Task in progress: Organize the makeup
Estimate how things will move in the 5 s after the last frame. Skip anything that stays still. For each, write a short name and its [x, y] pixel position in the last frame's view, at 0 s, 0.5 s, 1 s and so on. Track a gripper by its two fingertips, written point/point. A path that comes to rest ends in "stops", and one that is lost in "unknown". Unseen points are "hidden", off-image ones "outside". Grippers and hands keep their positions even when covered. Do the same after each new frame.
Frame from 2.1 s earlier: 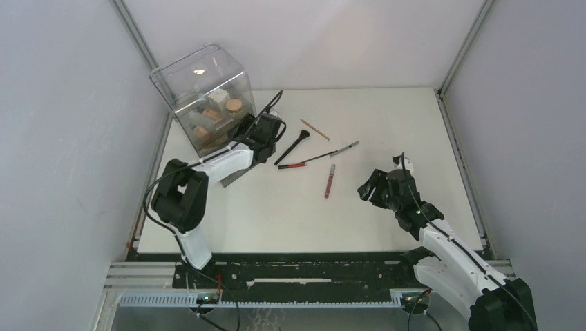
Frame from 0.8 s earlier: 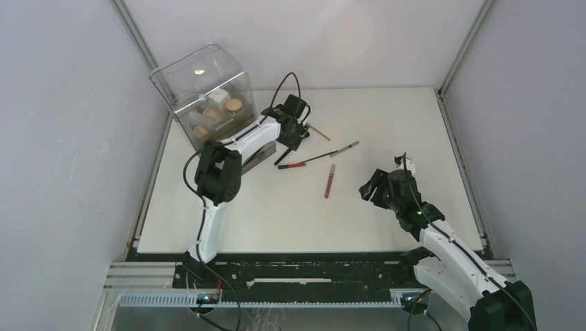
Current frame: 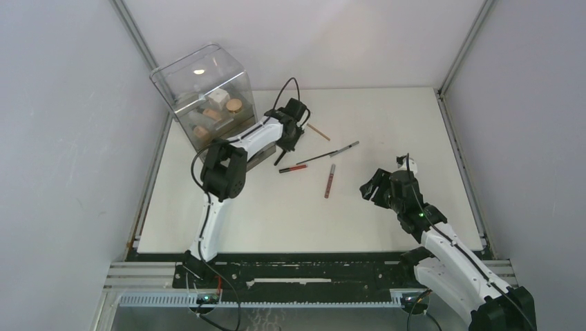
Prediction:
large black makeup brush: [289, 148] hidden [245, 159] hidden hidden hidden hidden hidden [245, 159] [245, 159] hidden
robot's left gripper: [286, 149]/[287, 150] [264, 126]/[266, 127] [222, 133]/[240, 147] [275, 142]/[289, 155] [285, 165]/[294, 174] [287, 172]/[293, 177] [287, 176]/[288, 176] [273, 162]/[273, 162] [227, 136]/[242, 147] [278, 132]/[294, 142] [308, 152]/[319, 160]

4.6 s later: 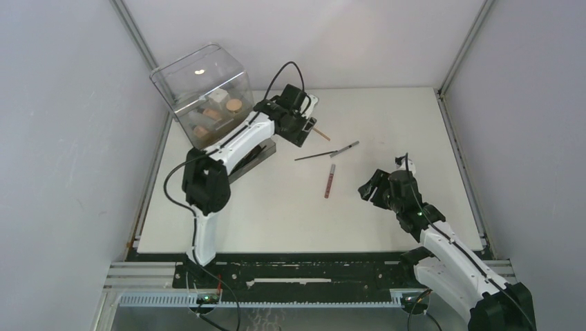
thin black makeup brush: [316, 155] [316, 155] [316, 156] [317, 156] [315, 157] [310, 158] [304, 163] [303, 164] [303, 165] [303, 167] [282, 162]
robot's left gripper: [286, 134]/[301, 143] [310, 153]/[321, 160] [310, 154]/[319, 161] [309, 156]/[317, 160] [307, 161]/[308, 162] [301, 165]/[301, 165] [279, 148]/[279, 148] [290, 148]/[299, 154] [302, 159]/[311, 165] [307, 166]/[307, 166] [288, 157]/[288, 157]

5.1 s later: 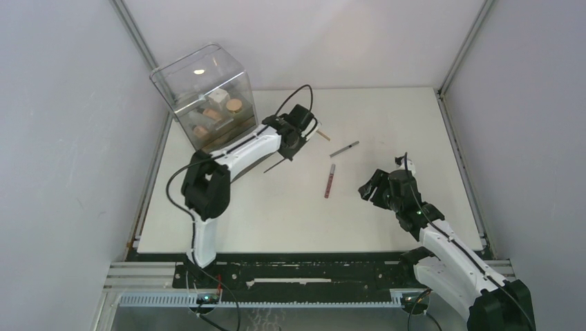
robot's left gripper: [284, 154]/[284, 154] [254, 145]/[254, 145] [268, 153]/[280, 159] [269, 160]/[279, 164] [270, 164]/[278, 166] [271, 165]/[278, 167] [276, 167]/[280, 168] [281, 168]/[282, 168] [278, 169]/[278, 169] [269, 160]/[273, 161] [265, 159]/[280, 164]

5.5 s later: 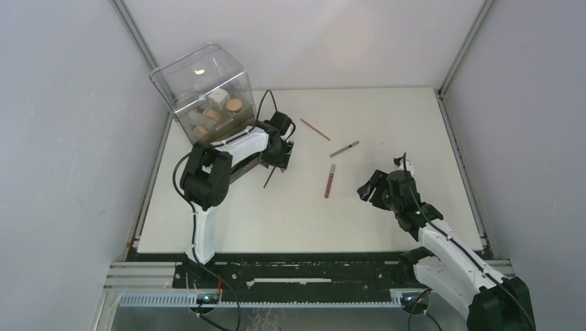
thin black makeup brush: [274, 170] [276, 170] [276, 170] hidden hidden hidden [237, 148] [237, 148] [237, 148] hidden hidden
red lip gloss with silver cap: [330, 181] [330, 181] [330, 181] [330, 181] [330, 181] [330, 181] [330, 181] [328, 181] [306, 172] hidden [250, 163]
robot's left gripper: [270, 167]/[283, 170] [279, 168]/[281, 168] [275, 164]/[275, 164] [252, 141]/[252, 141] [240, 133]/[253, 139] [303, 151]/[320, 154] [325, 183]/[339, 187] [327, 182]/[333, 184] [301, 170]/[302, 171] [240, 139]/[246, 143] [246, 139]/[259, 145]

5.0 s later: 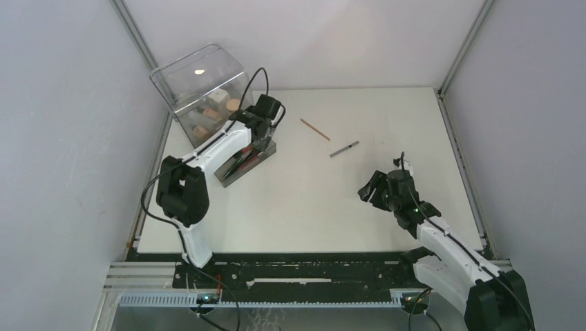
silver makeup pencil: [344, 149] [344, 149] [344, 149] [345, 149] [345, 158] [335, 180] [318, 184] [311, 187] [307, 188] [279, 172] hidden
robot's left gripper: [244, 139]/[258, 146] [257, 136]/[272, 139] [250, 148]/[268, 151] [253, 149]/[270, 151] [254, 149]/[271, 151] [258, 152]/[274, 154] [282, 167]/[295, 165] [304, 174]/[313, 170] [315, 176]/[315, 176] [285, 161]/[285, 161] [241, 142]/[241, 142]
robot's right gripper: [360, 191]/[374, 197] [351, 160]/[366, 168] [345, 153]/[359, 161] [341, 147]/[351, 154] [347, 154]/[347, 154] [331, 188]/[331, 188] [316, 189]/[316, 189] [312, 188]/[312, 188] [312, 188]/[312, 188] [324, 181]/[340, 182] [340, 179]/[356, 183]

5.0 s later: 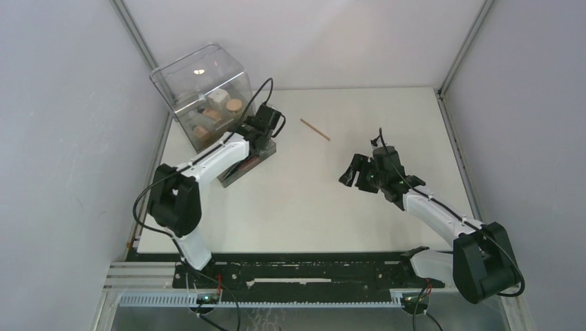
tan makeup pencil: [315, 129] [315, 129] [315, 129] [315, 129] [315, 129] [315, 129] [316, 132] [310, 154] [303, 167] [296, 166] [295, 168]
robot's left gripper: [240, 141]/[240, 141] [232, 129]/[244, 137] [239, 123]/[255, 127] [235, 151]/[251, 152] [235, 155]/[251, 155] [234, 154]/[250, 154] [235, 154]/[251, 154] [256, 161]/[272, 159] [281, 165]/[293, 161] [289, 169]/[297, 165] [295, 168]/[298, 167]
robot's right gripper: [340, 179]/[356, 183] [342, 182]/[357, 186] [338, 167]/[355, 169] [323, 144]/[341, 144] [315, 133]/[331, 131] [319, 134]/[328, 133] [320, 143]/[320, 143] [322, 181]/[322, 181] [303, 181]/[303, 181] stops

